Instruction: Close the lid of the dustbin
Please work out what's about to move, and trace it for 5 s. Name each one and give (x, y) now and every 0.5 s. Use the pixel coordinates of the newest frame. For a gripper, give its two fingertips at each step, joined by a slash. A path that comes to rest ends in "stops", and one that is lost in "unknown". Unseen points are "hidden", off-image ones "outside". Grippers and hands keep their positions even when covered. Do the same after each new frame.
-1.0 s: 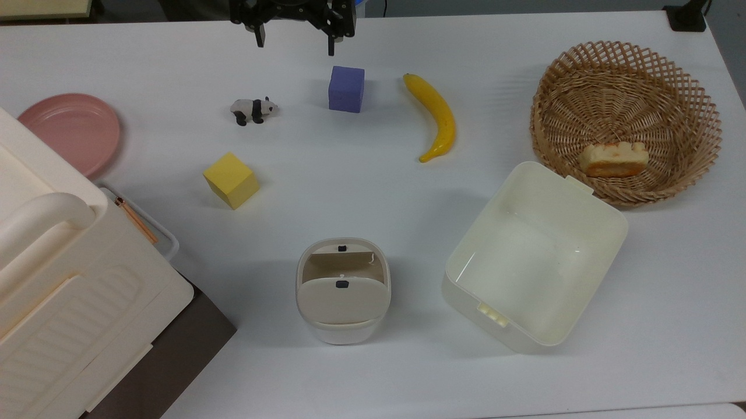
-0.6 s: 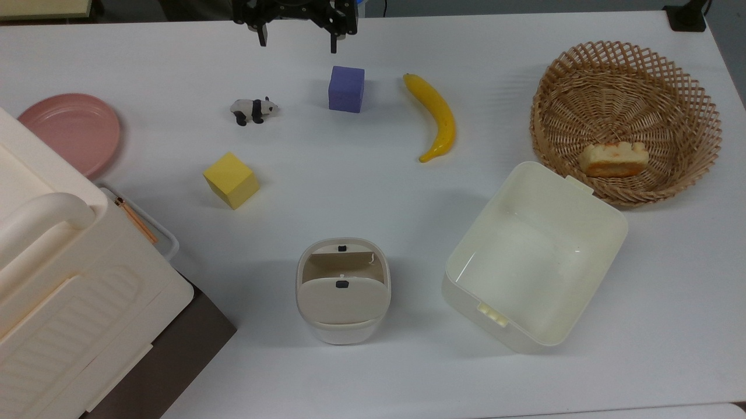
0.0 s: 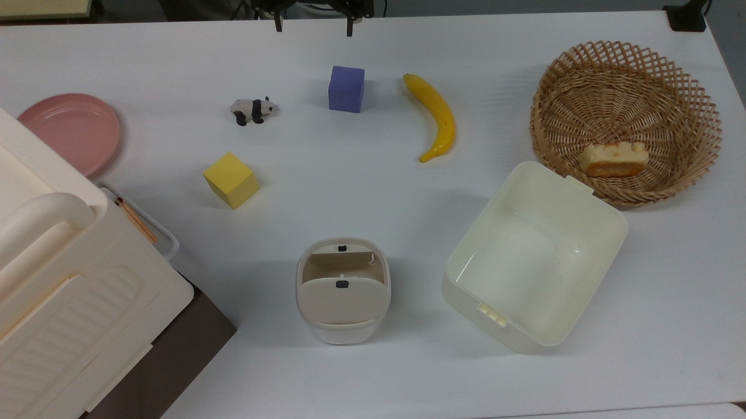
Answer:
gripper: (283, 30)/(347, 34) (282, 29)/(345, 33) (285, 30)/(348, 34) (294, 33)/(356, 36) (295, 57)/(351, 59) (306, 124)/(337, 127) (330, 206)/(344, 208) (329, 267)/(344, 270) (330, 291)/(342, 293) (331, 284)/(340, 285) (341, 274)/(349, 275)

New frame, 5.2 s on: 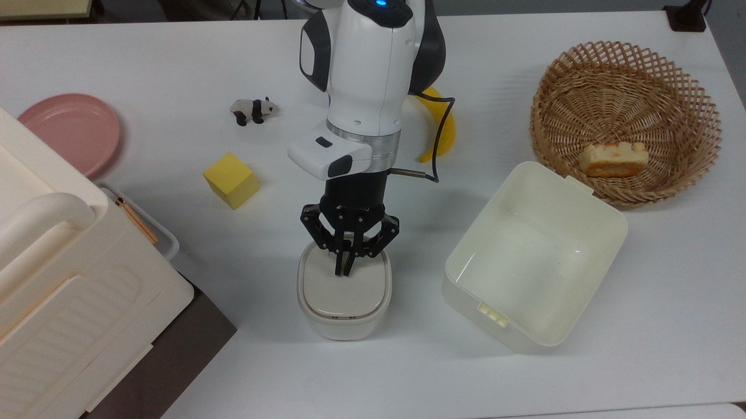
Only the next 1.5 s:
gripper: (341, 274)/(349, 275) (332, 223)/(343, 226) (318, 81)/(360, 85) (308, 6)/(372, 7)

